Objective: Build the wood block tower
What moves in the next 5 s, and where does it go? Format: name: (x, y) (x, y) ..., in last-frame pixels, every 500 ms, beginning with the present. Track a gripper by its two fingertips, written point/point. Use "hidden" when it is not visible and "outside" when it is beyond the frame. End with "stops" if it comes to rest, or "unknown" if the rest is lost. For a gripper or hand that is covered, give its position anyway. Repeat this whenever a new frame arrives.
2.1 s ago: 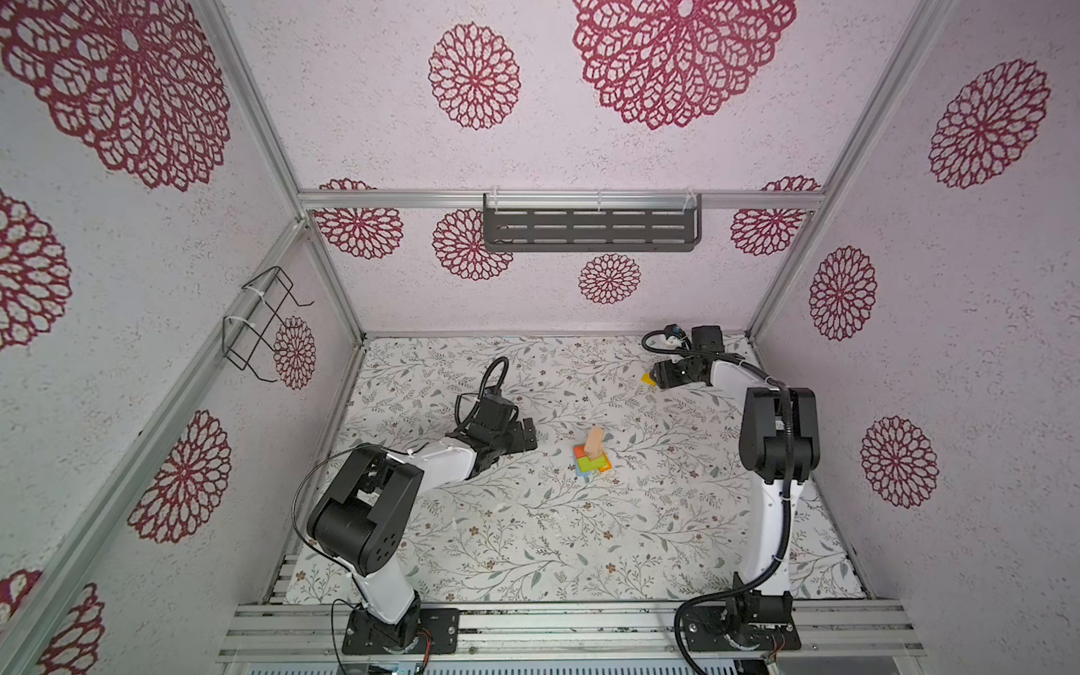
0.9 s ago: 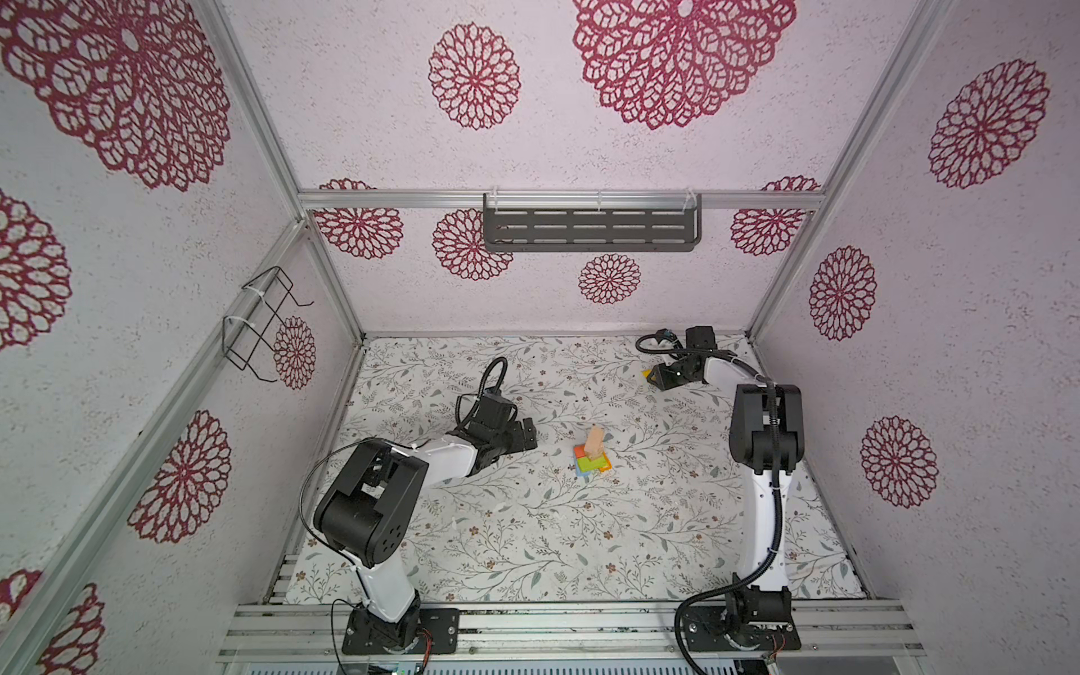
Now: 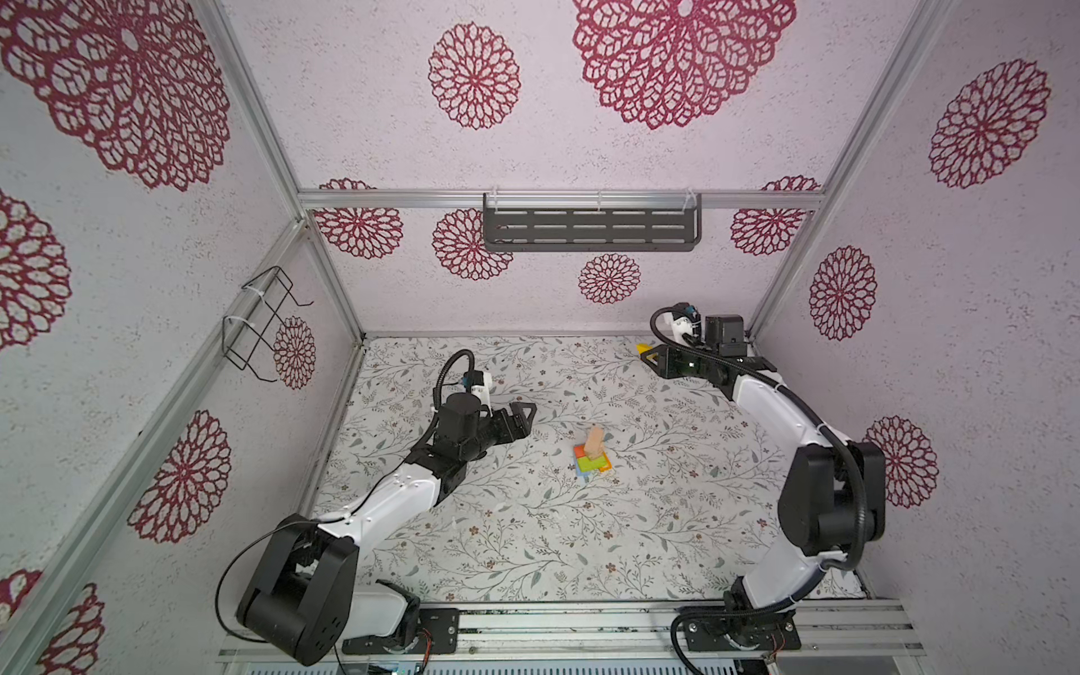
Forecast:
yellow wedge block: (645, 351) (618, 364) (605, 352) (592, 340) (579, 327) (579, 333) (578, 337) (577, 338) (579, 342) (561, 330) (517, 377)
robot's left gripper: (505, 414)/(535, 408) (526, 368)/(540, 366) (544, 339)/(554, 337) (556, 325)/(563, 326) (569, 339)/(575, 338) (570, 335)/(575, 334) (573, 334)/(577, 334) (574, 334)/(577, 334) (575, 339)/(578, 338) (553, 324)/(559, 321) (509, 365)/(521, 362)
robot's right gripper: (642, 357)/(651, 355) (615, 370)/(622, 369) (600, 335)/(605, 333) (587, 333)/(588, 332) (580, 333)/(580, 333) (578, 338)/(578, 338) (575, 341)/(576, 341) (575, 343)/(575, 342) (573, 347)/(577, 345) (598, 350)/(604, 350) (615, 357)/(626, 358)

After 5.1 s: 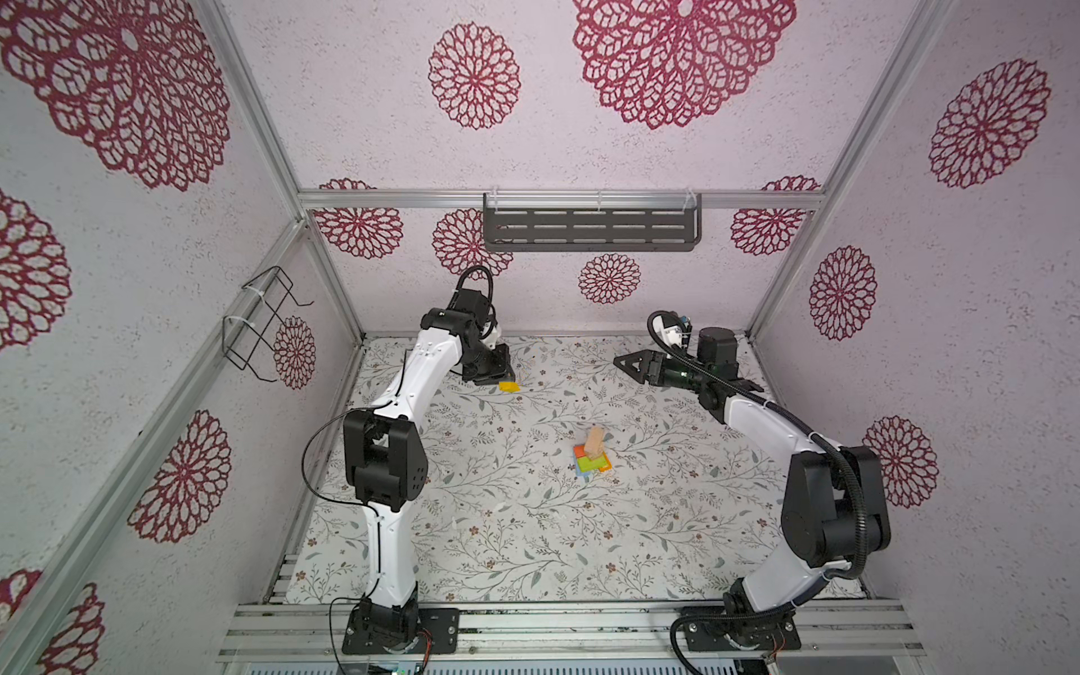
yellow wedge block: (508, 386) (496, 419) (496, 426) stops
robot's left gripper: (502, 381)/(514, 378) (492, 419)/(504, 417) (491, 422)/(503, 420) (487, 418)/(501, 417) (476, 418)/(501, 417) (477, 402)/(512, 405) (480, 405)/(514, 411) (479, 405)/(511, 411) (483, 412)/(508, 417) (487, 420)/(505, 424) (489, 423)/(500, 426)
robot's right gripper: (616, 360)/(626, 362) (616, 363)/(626, 365) (614, 367)/(624, 370) (613, 368)/(624, 370) (617, 362)/(629, 363) (623, 378)/(640, 379) (637, 402)/(657, 401) (638, 408)/(661, 405) stops

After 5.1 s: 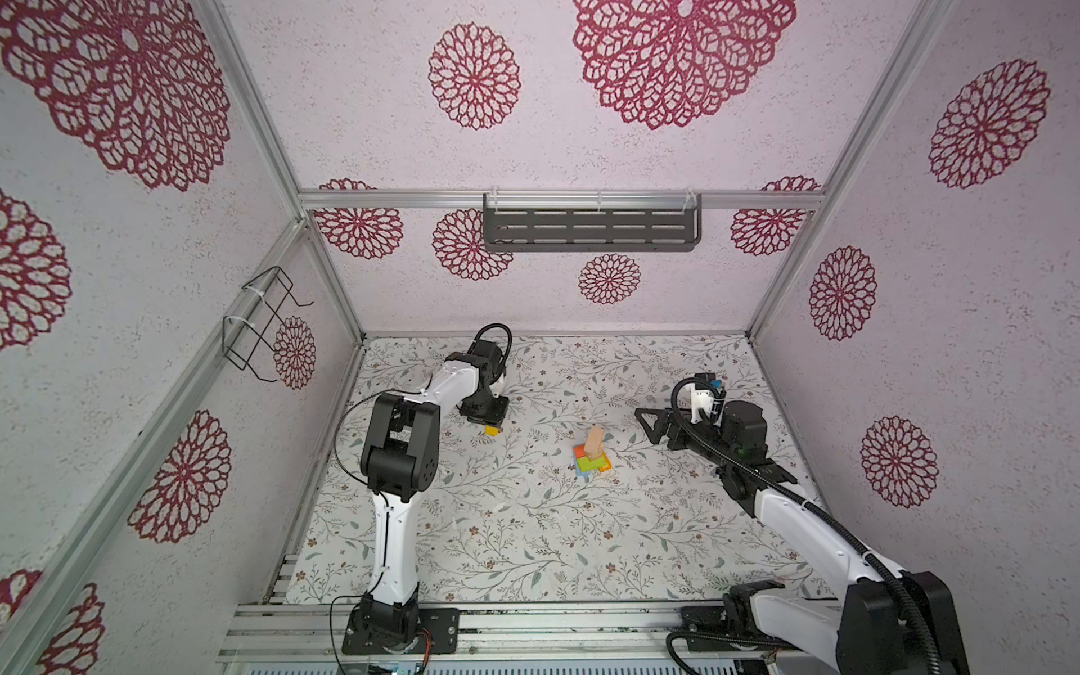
yellow wedge block: (491, 429) (491, 425) (493, 407) (519, 395) (546, 399) (569, 410) (581, 420) (590, 432) (594, 439) stops
robot's left gripper: (489, 423)/(500, 426) (488, 423)/(499, 426) (491, 400)/(503, 402) (516, 387)/(529, 390) (540, 385)/(553, 389) (568, 402)/(582, 407) (580, 410)/(594, 415) (587, 421)/(601, 425) (591, 430)/(605, 435) stops
robot's right gripper: (637, 411)/(665, 411) (636, 413)/(664, 413) (638, 423)/(665, 429) (645, 421)/(673, 433) (655, 425)/(683, 442) stops

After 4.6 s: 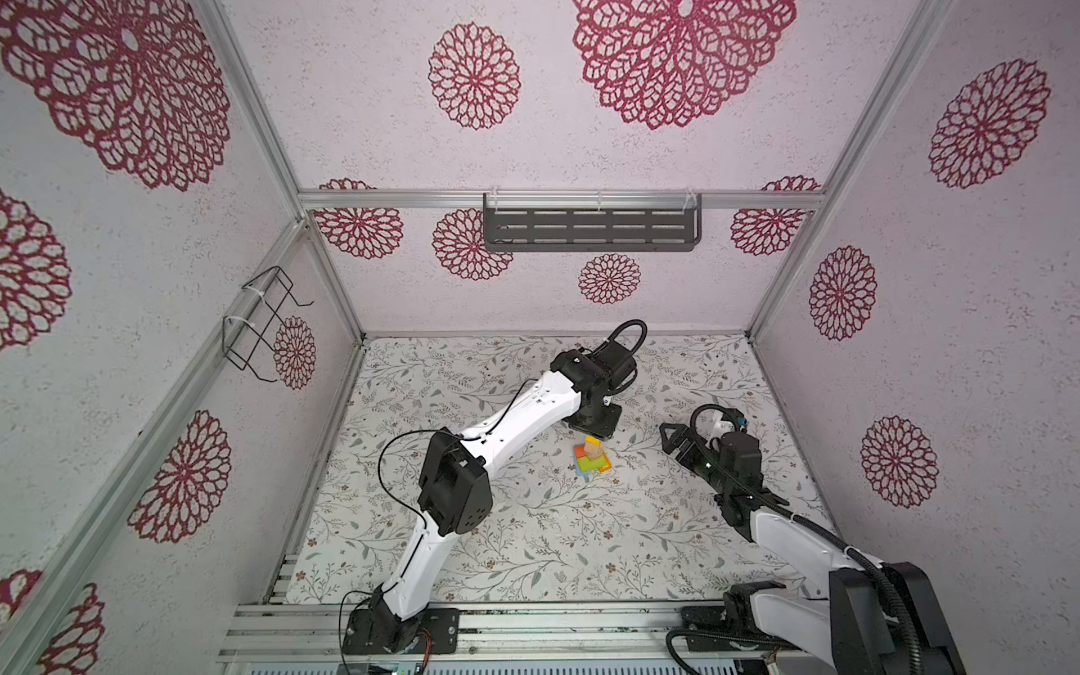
robot's left gripper: (590, 429)/(603, 434) (590, 430)/(603, 435) (590, 431)/(603, 436) (589, 432)/(603, 437) (589, 434)/(602, 439) (589, 435)/(602, 440) (589, 435)/(602, 440) (582, 434)/(609, 444) (579, 432)/(612, 445) (568, 416)/(610, 433) (512, 398)/(562, 412)
robot's right gripper: (662, 426)/(689, 445) (661, 427)/(688, 445) (661, 427)/(688, 446) (660, 428)/(686, 447) (654, 431)/(680, 450) (652, 433)/(677, 452) (652, 433)/(677, 452) (652, 433)/(677, 452) (650, 433)/(676, 452) (661, 420)/(687, 436) (684, 408)/(719, 421)

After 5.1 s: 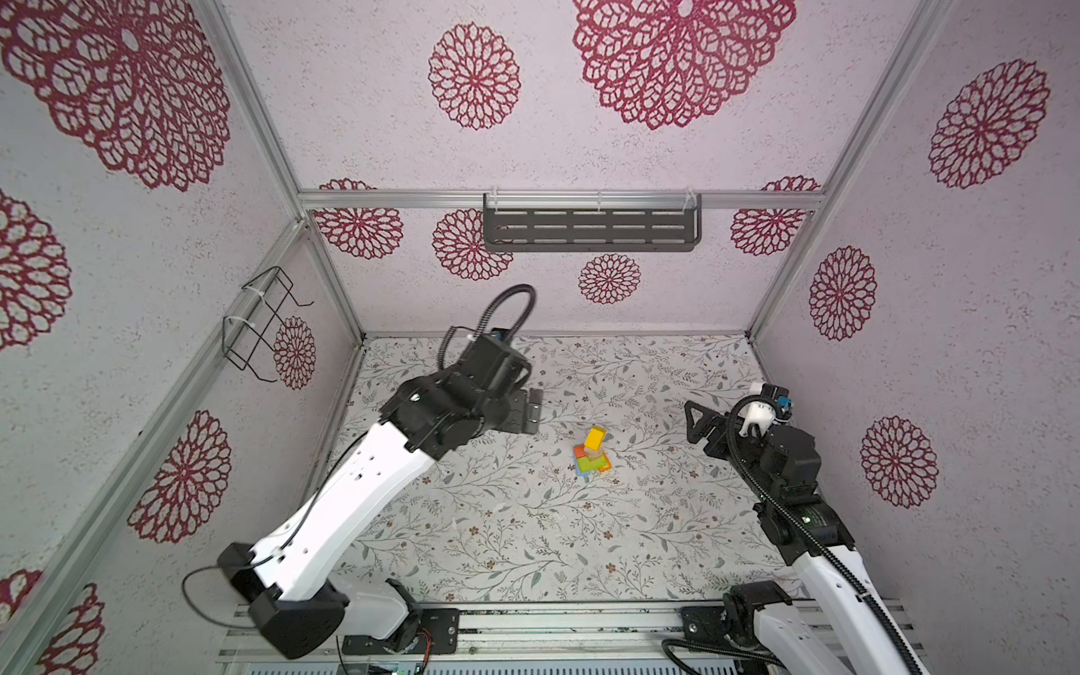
robot's left gripper: (482, 397)/(533, 405) (356, 431)/(406, 408) (337, 409)/(385, 385) (327, 439)/(370, 412) (359, 435)/(401, 419) (364, 425)/(405, 412) (376, 430)/(418, 419) (365, 422)/(407, 408) stops
robot's right gripper: (687, 404)/(724, 415) (693, 422)/(736, 428) (687, 420)/(732, 424) (650, 413)/(692, 410) (685, 443)/(733, 444) (688, 443)/(734, 446) (696, 433)/(743, 439) (687, 436)/(734, 437) (695, 429)/(743, 434) (696, 437)/(742, 441) (699, 414)/(744, 418)

